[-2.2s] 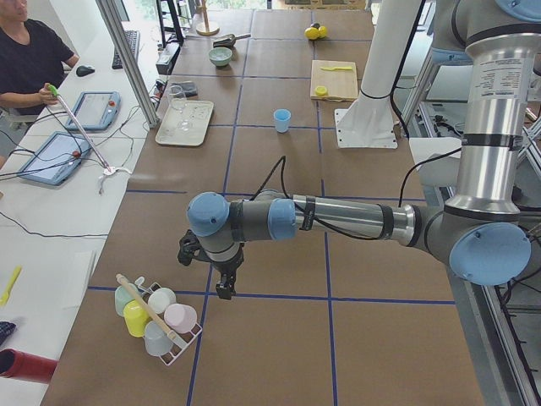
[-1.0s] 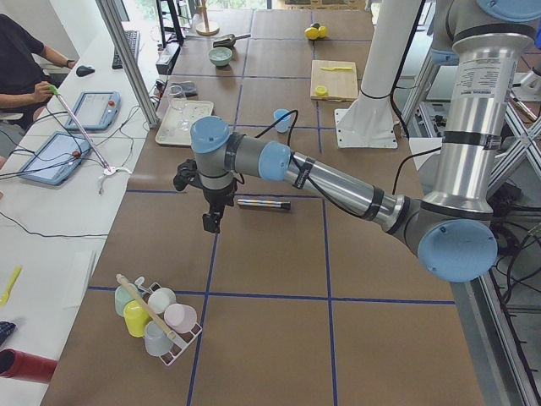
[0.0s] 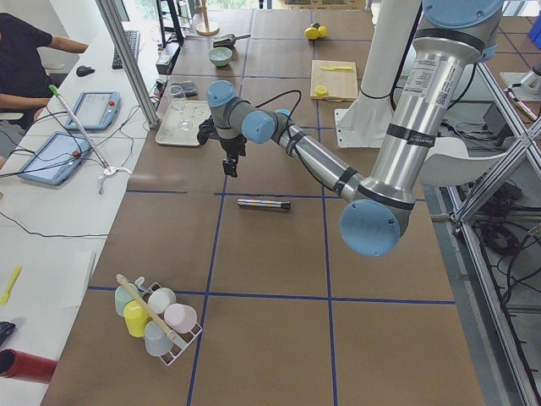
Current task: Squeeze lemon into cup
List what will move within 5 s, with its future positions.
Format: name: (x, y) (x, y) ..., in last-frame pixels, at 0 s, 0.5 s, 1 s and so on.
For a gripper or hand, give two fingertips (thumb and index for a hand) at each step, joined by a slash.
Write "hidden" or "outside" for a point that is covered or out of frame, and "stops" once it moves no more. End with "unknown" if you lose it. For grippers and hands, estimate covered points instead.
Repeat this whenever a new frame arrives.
human hand on the left: (49, 98)/(52, 101) (54, 88)/(60, 89) (59, 79)/(66, 78) (63, 73)/(71, 70) (63, 74)/(71, 71) (62, 76)/(70, 72) (63, 73)/(72, 69) (61, 77)/(69, 74) (56, 85)/(62, 85) (51, 93)/(56, 96) (57, 90)/(63, 90)
human hand on the right: (84, 51)/(89, 47) (82, 53)/(87, 50) (79, 56)/(85, 54) (75, 62)/(81, 59) (76, 61)/(82, 58) (76, 60)/(82, 58) (78, 57)/(84, 54) (76, 61)/(82, 57) (71, 68)/(77, 65) (66, 76)/(71, 72) (64, 79)/(69, 76)
robot's left gripper: (234, 177)/(243, 157) (234, 183)/(242, 165) (232, 188)/(239, 171) (229, 195)/(236, 178) (228, 199)/(236, 181) (227, 197)/(235, 179) stops
robot's right gripper: (261, 9)/(261, 3) (256, 8)/(258, 2) (261, 19)/(264, 14) (278, 43)/(280, 37) (298, 73)/(300, 65) (314, 90)/(315, 81) (315, 95)/(316, 84) (318, 96)/(319, 86) stops

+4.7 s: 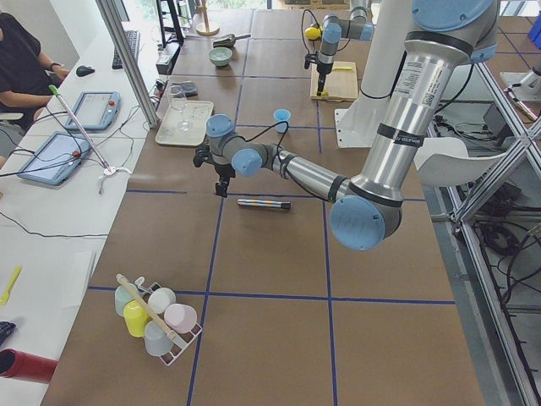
yellow lemon slice: (320, 89) (322, 89) (323, 89) (321, 84) (319, 80) (314, 79) (300, 85) (292, 93) (285, 102) (284, 106) hidden
human hand on the left: (49, 96)/(53, 100) (62, 85)/(69, 83) (74, 75)/(83, 68) (64, 84)/(71, 81) (54, 93)/(59, 95) (46, 100)/(51, 104) stops
robot's right gripper: (318, 96)/(319, 87) (318, 95)/(319, 88) (318, 93)/(319, 88) (319, 89)/(319, 86) (314, 84)/(315, 81) (308, 84)/(309, 82) (293, 90)/(295, 88) (280, 103)/(282, 100) (274, 111)/(277, 107) (278, 112)/(280, 108) (279, 113)/(282, 108)

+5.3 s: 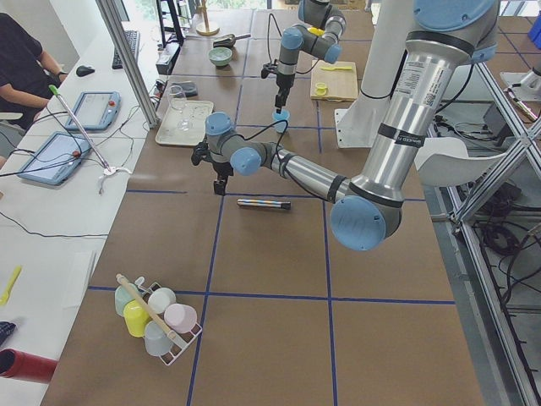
steel muddler with black tip: (264, 204) (264, 204) (264, 204) (264, 204) (264, 204) (264, 204) (264, 204) (264, 205) (264, 205) (257, 197) (247, 182)
robot's left gripper: (223, 194)/(231, 176) (223, 194)/(231, 176) (226, 201)/(233, 183) (233, 206)/(240, 189) (243, 208)/(249, 191) (245, 210)/(251, 193) (246, 212)/(252, 196) (248, 211)/(251, 200) (249, 208)/(251, 202) (246, 201)/(248, 196) (230, 183)/(232, 178)
robot's right gripper: (279, 113)/(283, 106) (278, 112)/(284, 102) (271, 94)/(277, 85) (259, 80)/(264, 71) (248, 63)/(252, 54) (244, 56)/(248, 47) (243, 55)/(248, 47) (243, 54)/(247, 46) (243, 54)/(247, 46) (241, 49)/(245, 40) (241, 36)/(243, 28)

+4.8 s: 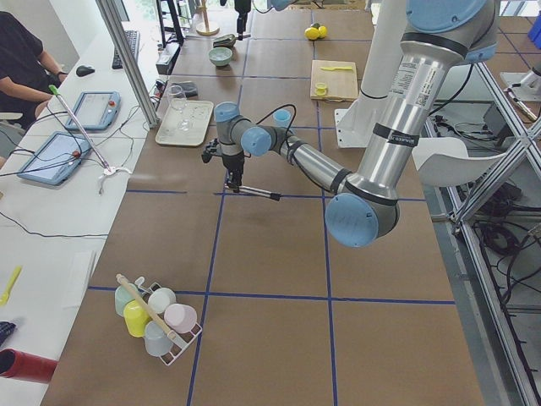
steel muddler with black tip: (253, 191) (235, 162) (219, 134) (216, 115) (213, 96) (213, 87) (230, 84) (251, 81) (265, 84) (275, 87) (276, 89)
robot's left gripper: (237, 192)/(239, 187) (218, 162)/(221, 158) (203, 130)/(206, 125) (200, 100)/(204, 95) (199, 84)/(203, 80) (199, 78)/(204, 73) (216, 72)/(220, 66) (242, 76)/(246, 71) (262, 83)/(264, 77) (269, 77)/(271, 72) (271, 77)/(274, 73)
robot's right gripper: (241, 41)/(243, 32) (244, 28)/(244, 19) (255, 15)/(254, 7) (268, 4)/outside stops

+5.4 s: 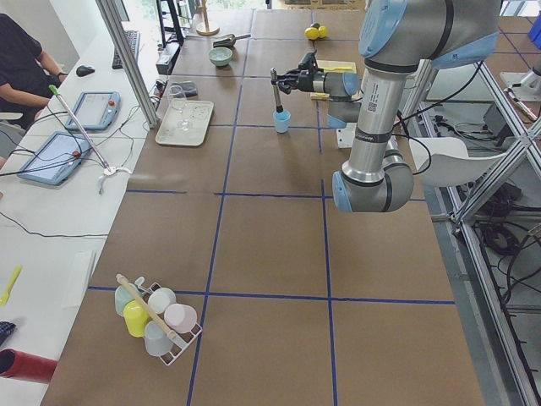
steel muddler with black tip: (277, 91) (279, 95) (280, 99) (282, 102) (282, 103) (280, 100) (273, 85) (266, 70) (260, 77) (254, 90) (251, 108)
robot's left gripper: (271, 82)/(274, 78) (273, 85)/(276, 81) (276, 90)/(279, 86) (276, 93)/(279, 89) (276, 94)/(279, 91) (276, 91)/(279, 88) (273, 77)/(276, 73) (263, 59)/(266, 55) (249, 57)/(253, 54) (243, 74)/(248, 71) (241, 96)/(247, 93)

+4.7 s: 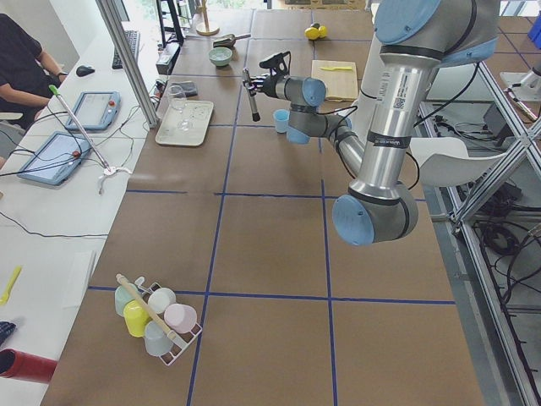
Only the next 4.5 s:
steel muddler with black tip: (251, 95) (250, 118) (253, 139) (257, 159) (261, 178) (262, 182) (263, 192) (264, 202) (265, 212) (262, 215)
robot's left gripper: (243, 84)/(249, 81) (239, 107)/(246, 103) (240, 135)/(246, 130) (243, 164)/(247, 158) (244, 177)/(247, 171) (246, 184)/(248, 178) (253, 199)/(255, 193) (255, 214)/(257, 208) (251, 215)/(252, 210) (246, 219)/(248, 213)

